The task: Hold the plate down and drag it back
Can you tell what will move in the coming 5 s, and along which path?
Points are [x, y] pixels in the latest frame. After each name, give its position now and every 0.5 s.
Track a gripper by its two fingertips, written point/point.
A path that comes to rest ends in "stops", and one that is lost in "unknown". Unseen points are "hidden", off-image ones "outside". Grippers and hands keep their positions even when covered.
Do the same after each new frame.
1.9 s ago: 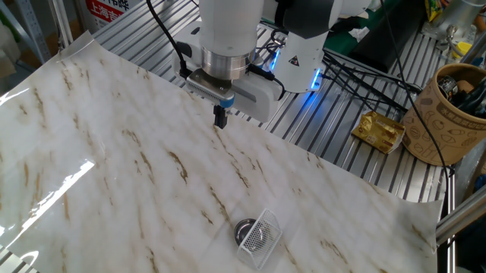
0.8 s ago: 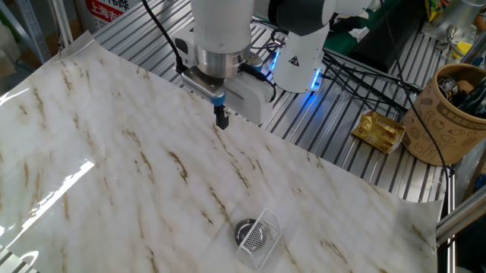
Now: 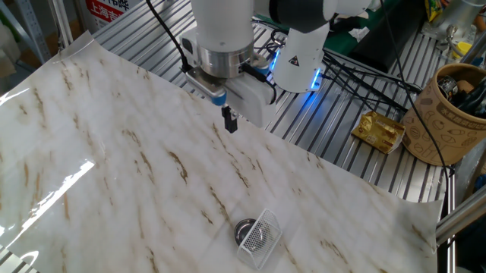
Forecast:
gripper: [230, 130]/[230, 130] [241, 132]/[241, 132] [250, 134]/[250, 134] [256, 138]/[256, 138] stops

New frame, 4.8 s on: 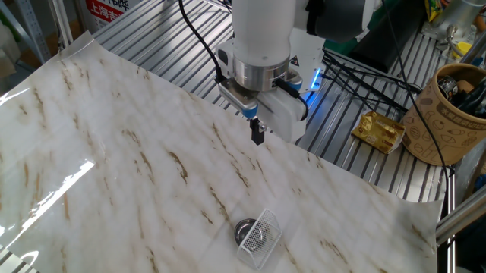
gripper: [258, 142]/[258, 142] [258, 142]/[258, 142] [261, 142]/[261, 142] [262, 142]/[262, 142] [262, 142]/[262, 142] [256, 142]/[256, 142] [240, 138]/[240, 138] [239, 146]/[239, 146] [234, 158]/[234, 158] stops

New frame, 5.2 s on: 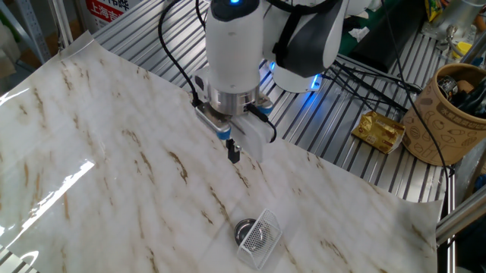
gripper: [234, 161]/[234, 161] [239, 180]/[239, 180] [240, 200]/[240, 200] [239, 212]/[239, 212] [238, 220]/[238, 220] [238, 224]/[238, 224] [241, 227]/[241, 227] [244, 230]/[244, 230] [245, 232]/[245, 232] [245, 232]/[245, 232] [242, 236]/[242, 236]

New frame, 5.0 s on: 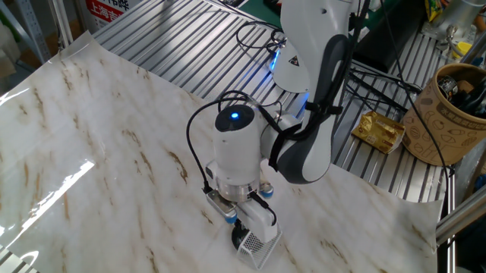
small round metal plate: [248, 237] [240, 234] [233, 230] [233, 230] [233, 230] [233, 230] [233, 230] [233, 230] [228, 228] [219, 224] [215, 222]
gripper: [243, 235]/[243, 235] [239, 235]/[239, 235] [232, 228]/[232, 228] [216, 215]/[216, 215] [221, 216]/[221, 216] [234, 222]/[234, 222] [233, 225]/[233, 225] [229, 228]/[229, 228] [225, 227]/[225, 227] [215, 223]/[215, 223] [202, 213]/[202, 213]

